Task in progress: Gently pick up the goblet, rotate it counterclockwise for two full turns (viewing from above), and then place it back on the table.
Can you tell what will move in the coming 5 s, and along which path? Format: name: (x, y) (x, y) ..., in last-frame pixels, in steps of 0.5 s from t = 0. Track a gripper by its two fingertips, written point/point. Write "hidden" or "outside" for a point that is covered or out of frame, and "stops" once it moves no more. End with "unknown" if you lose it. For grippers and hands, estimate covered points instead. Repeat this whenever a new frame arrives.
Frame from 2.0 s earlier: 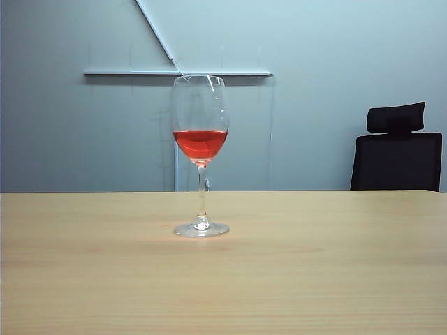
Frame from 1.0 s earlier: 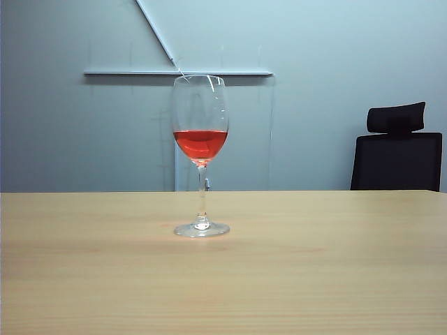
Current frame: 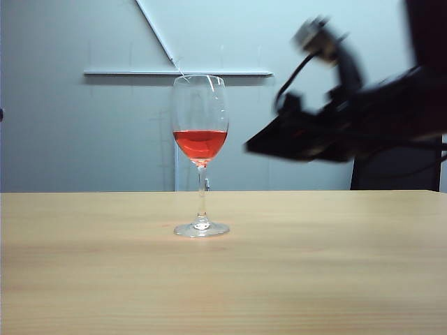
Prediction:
wine glass with red liquid: (201, 156) (201, 156) (201, 156) (201, 156) (201, 156) (201, 155) (202, 155) (203, 154) (205, 140) (243, 130) (246, 103)
robot's right gripper: (250, 144)/(278, 147) (209, 173)/(235, 174) (193, 173)/(219, 172) (181, 177)/(209, 177) (179, 179)/(207, 179) (182, 181)/(204, 181) (182, 172)/(198, 173) (189, 177)/(193, 177) (190, 163)/(192, 163) (220, 144)/(222, 146) (234, 122)/(237, 122)

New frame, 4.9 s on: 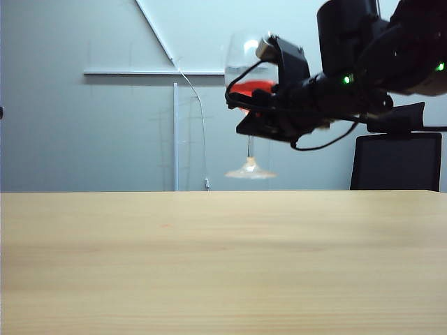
wine glass with red liquid: (251, 105) (234, 97) (227, 82) (234, 80) (230, 85) (219, 93) (209, 96) (226, 102) (222, 128) (211, 150) (208, 153)
robot's right gripper: (237, 130)/(240, 131) (218, 117)/(220, 116) (219, 113)/(222, 113) (215, 107)/(218, 109) (210, 113)/(213, 115) (213, 120)/(216, 120) (206, 126)/(209, 125) (214, 121)/(217, 121) (207, 165)/(209, 166) (198, 173)/(200, 173) (196, 177)/(198, 177)

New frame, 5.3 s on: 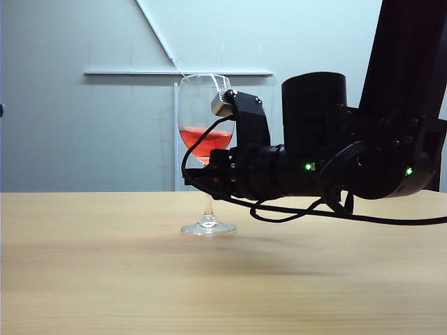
robot's left gripper: (2, 111)/(2, 111) (2, 110)/(2, 110) (2, 110)/(2, 110) (1, 109)/(1, 109) (1, 109)/(1, 109) outside outside stops
robot's right gripper: (196, 178)/(198, 178) (192, 181)/(206, 180) (231, 166)/(244, 167) (308, 113)/(308, 113) (332, 116)/(333, 116) (333, 120)/(334, 120) (333, 120)/(334, 120) (339, 114)/(340, 114) outside outside outside

